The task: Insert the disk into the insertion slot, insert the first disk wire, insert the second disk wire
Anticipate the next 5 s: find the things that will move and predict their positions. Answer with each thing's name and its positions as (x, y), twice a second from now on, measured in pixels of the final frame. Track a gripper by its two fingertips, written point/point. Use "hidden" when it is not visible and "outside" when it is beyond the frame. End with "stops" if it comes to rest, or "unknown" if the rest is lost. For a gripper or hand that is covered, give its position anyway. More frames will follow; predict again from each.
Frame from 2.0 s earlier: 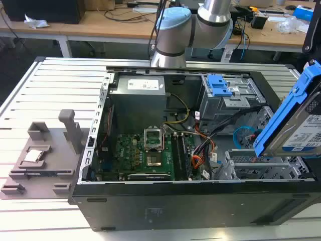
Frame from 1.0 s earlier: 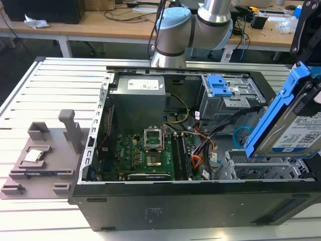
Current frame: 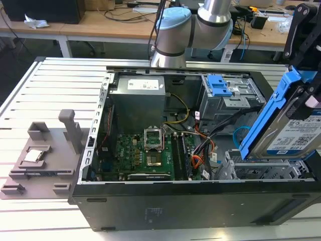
hard disk in blue caddy: (303, 117) (301, 119) (298, 120) (295, 120) (292, 120) (291, 122) (290, 124) (289, 126) (288, 127) (287, 128) (285, 129)
gripper: (284, 101)/(295, 116) (282, 102)/(293, 117) (280, 104)/(290, 119) (279, 106)/(288, 120) (276, 104)/(285, 118) (274, 107)/(282, 121) (273, 109)/(281, 123) (271, 110)/(280, 125) (270, 112)/(279, 126) (269, 114)/(278, 128) (268, 116)/(276, 130)

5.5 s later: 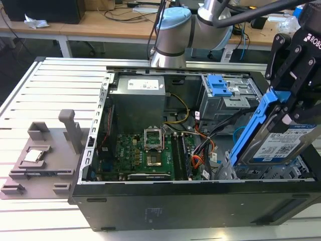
hard disk in blue caddy: (284, 130) (286, 126) (285, 125) (283, 127) (281, 129) (279, 130) (278, 131) (277, 132) (276, 134) (275, 135) (273, 137)
gripper: (268, 114)/(276, 127) (269, 110)/(277, 123) (269, 110)/(276, 123) (266, 112)/(274, 125) (265, 113)/(272, 126) (263, 115)/(270, 128) (262, 117)/(269, 130) (261, 118)/(268, 131) (261, 119)/(268, 132) (260, 121)/(267, 133) (259, 123)/(265, 135)

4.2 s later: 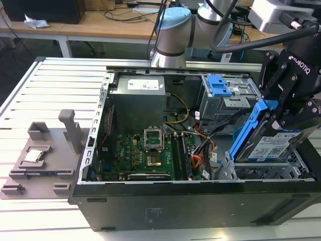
hard disk in blue caddy: (276, 134) (274, 136) (273, 138) (270, 142) (263, 152) (257, 162) (250, 173) (247, 177) stops
gripper: (260, 120)/(267, 132) (259, 121)/(266, 134) (258, 123)/(265, 136) (257, 125)/(264, 137) (257, 125)/(264, 137) (257, 125)/(264, 138) (257, 123)/(265, 139) (257, 124)/(264, 138) (260, 130)/(261, 133) stops

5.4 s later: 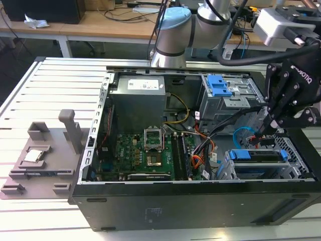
gripper: (267, 130)/(267, 131) (270, 130)/(271, 131) (268, 133)/(268, 134) (266, 137)/(267, 137) (267, 138)/(267, 138) (267, 138)/(267, 138) (267, 138)/(267, 138) (272, 138)/(273, 138) (278, 134)/(278, 134) (276, 127)/(276, 127) (275, 126)/(275, 126)

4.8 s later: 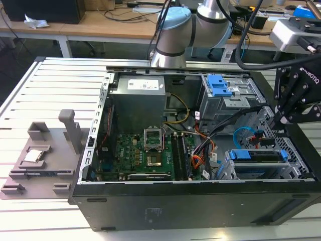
gripper: (275, 126)/(275, 126) (275, 126)/(275, 126) (274, 124)/(276, 128) (272, 120)/(279, 131) (272, 121)/(278, 132) (269, 126)/(275, 137) (268, 131)/(274, 142) (266, 134)/(271, 145) (265, 135)/(271, 146) (268, 140)/(269, 142) (268, 141)/(270, 143)

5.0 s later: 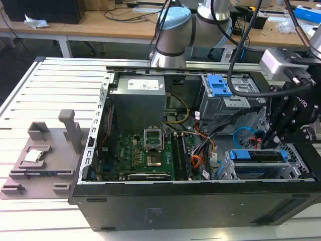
black power connector with red and orange wires: (267, 144) (268, 145) (269, 146) (270, 147) (270, 148) (270, 149) stops
gripper: (268, 141)/(270, 143) (270, 142)/(272, 145) (271, 143)/(273, 146) (272, 144)/(273, 147) (271, 145)/(272, 148) (271, 146)/(272, 148) (271, 146)/(272, 148) (270, 147)/(272, 150) (270, 148)/(271, 150) (269, 146)/(272, 152) (270, 145)/(273, 151)

